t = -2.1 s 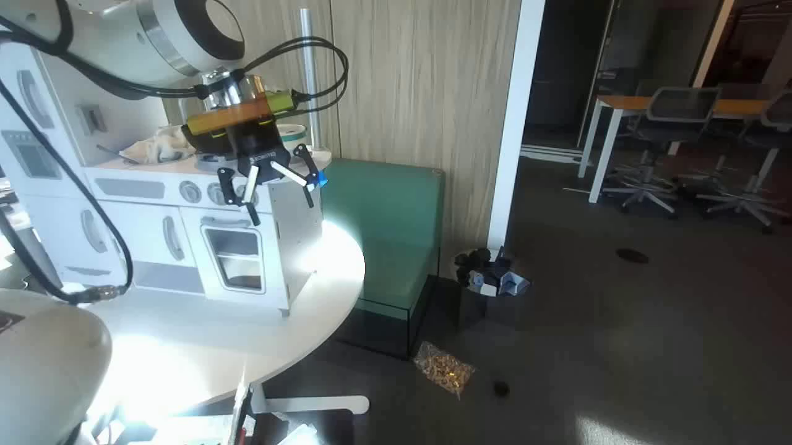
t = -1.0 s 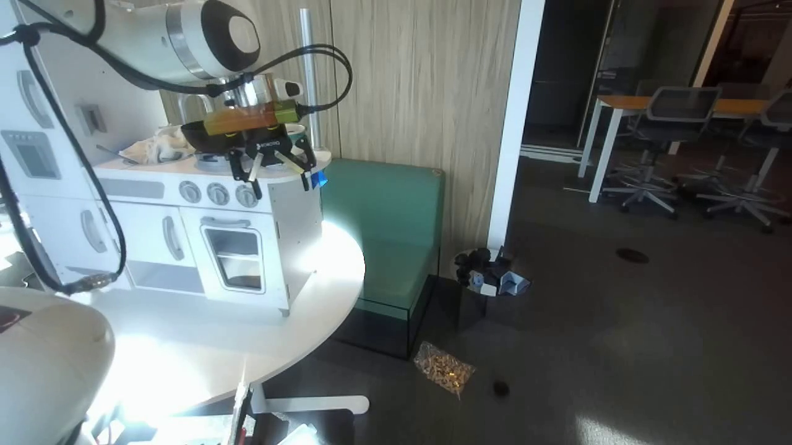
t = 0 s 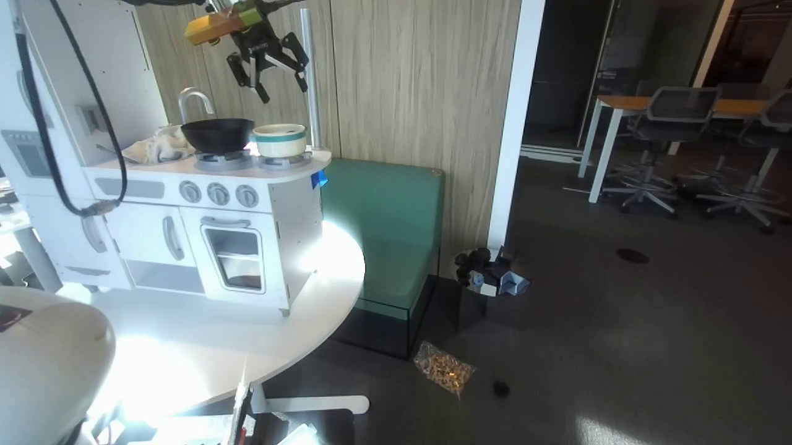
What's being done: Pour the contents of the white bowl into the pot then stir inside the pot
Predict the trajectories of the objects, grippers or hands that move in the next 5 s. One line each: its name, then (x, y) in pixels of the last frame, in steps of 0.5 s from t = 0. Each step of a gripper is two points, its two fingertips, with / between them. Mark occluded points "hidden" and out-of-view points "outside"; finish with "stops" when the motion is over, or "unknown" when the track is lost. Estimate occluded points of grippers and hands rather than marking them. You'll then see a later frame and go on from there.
white bowl with teal stripe: (280, 140) (280, 140) (280, 140) (280, 140) (275, 136) (267, 127) (261, 107) (249, 84) (244, 88) (239, 92) (225, 82)
gripper: (305, 90)/(270, 102) (319, 108)/(285, 115) (332, 133)/(298, 137) (323, 146)/(297, 148) (309, 144)/(303, 145) (297, 126)/(295, 126) (289, 95)/(288, 96) (269, 63)/(268, 64) (259, 62)/(258, 64) (248, 68)/(247, 70) (225, 54)/(225, 56)

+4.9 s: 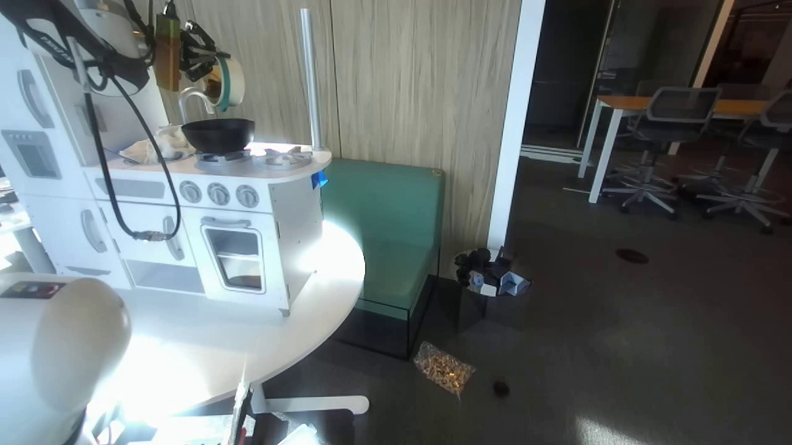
white bowl with teal stripe: (224, 82) (233, 83) (239, 94) (226, 81) (221, 73) (218, 66) (219, 58) (221, 50) (234, 50) (253, 66) (260, 100)
gripper: (226, 56)/(226, 58) (232, 54)/(232, 56) (235, 65)/(235, 68) (218, 54)/(218, 57) (216, 56)/(217, 58) (203, 38)/(204, 40) (212, 44)/(213, 46) (221, 38)/(221, 40) (245, 7)/(245, 9) (280, 47)/(279, 49) (289, 93)/(287, 94)

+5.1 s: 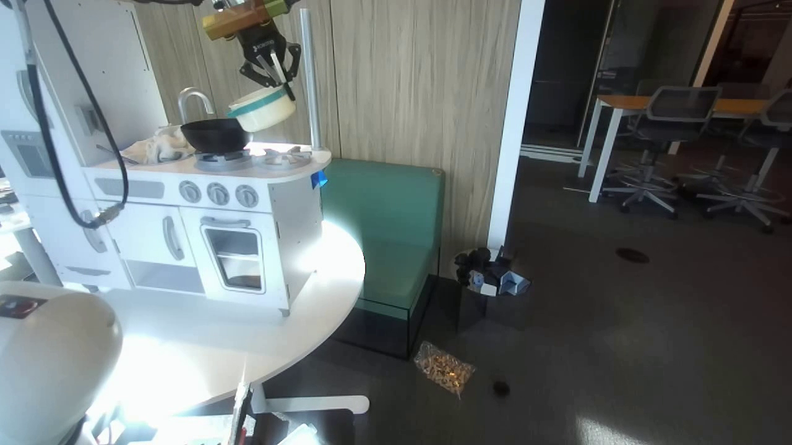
white bowl with teal stripe: (262, 109) (283, 118) (283, 132) (275, 137) stops
gripper: (294, 99)/(292, 100) (313, 110)/(311, 111) (311, 128)/(309, 128) (304, 134)/(301, 135) (306, 124)/(283, 130) (278, 88)/(247, 108) (204, 110)/(173, 131) (153, 125)/(127, 147) (123, 129)/(106, 149) (131, 131)/(113, 150) (126, 142)/(108, 160)

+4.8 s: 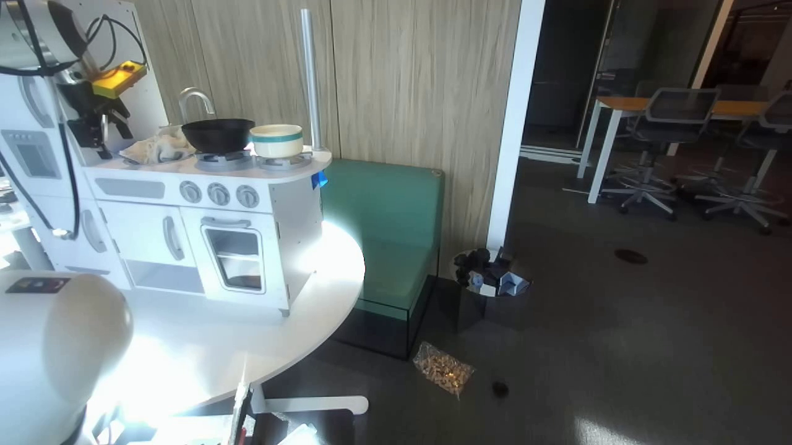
metal spoon: (119, 155) (122, 156) (127, 157) (123, 122) (118, 86) (157, 36) (207, 70) (208, 109) (198, 121) (219, 116) (216, 124)
gripper: (128, 138)/(110, 157) (123, 146)/(110, 159) (118, 149)/(116, 151) (119, 147)/(117, 148) (99, 76)/(97, 77) (141, 11)/(139, 13) (201, 48)/(198, 49) (203, 93)/(201, 94) (193, 107)/(190, 108) (210, 99)/(208, 100) (211, 109)/(208, 110)

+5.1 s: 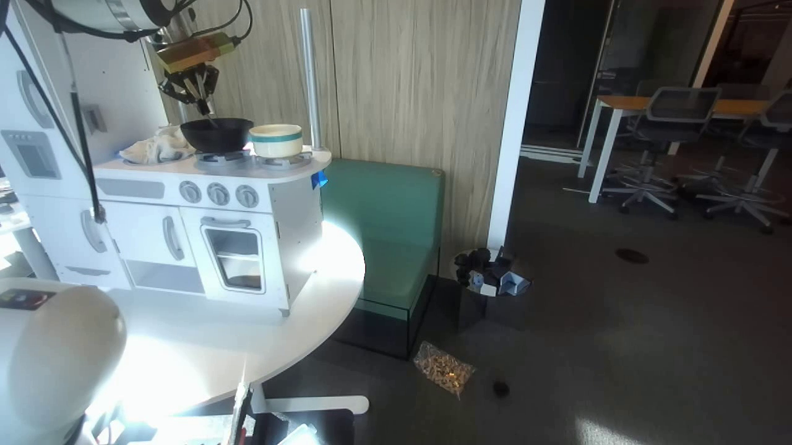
metal spoon: (215, 125) (208, 116) (217, 116) (211, 117) (204, 107) (212, 98) (226, 120) (217, 126) (207, 128) (197, 127) (195, 119)
gripper: (207, 112)/(205, 113) (198, 98)/(196, 99) (206, 100)/(204, 102) (203, 103)/(201, 104) (181, 86)/(178, 88) (202, 78)/(200, 79) (215, 109)/(213, 111) (207, 113)/(205, 115) (194, 115)/(192, 117) (183, 115)/(181, 116) (187, 101)/(185, 103)

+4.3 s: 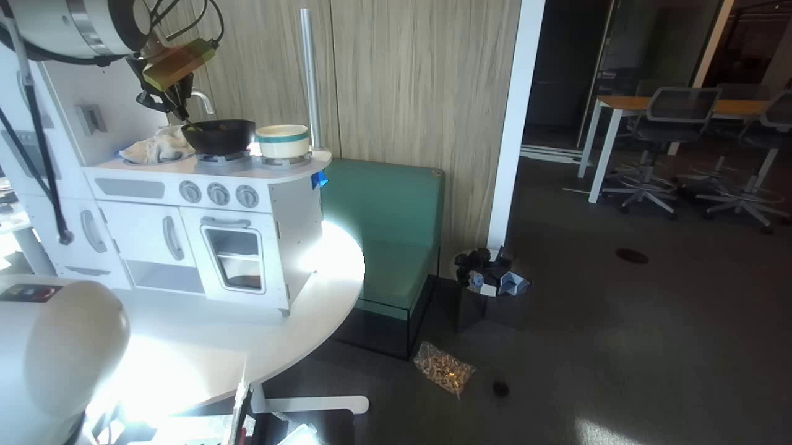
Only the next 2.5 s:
metal spoon: (198, 130) (196, 122) (194, 114) (188, 110) (170, 124) (152, 137)
gripper: (185, 117)/(182, 118) (184, 106)/(182, 108) (194, 95)/(193, 97) (164, 90)/(162, 93) (132, 96)/(131, 98) (129, 119)/(128, 121)

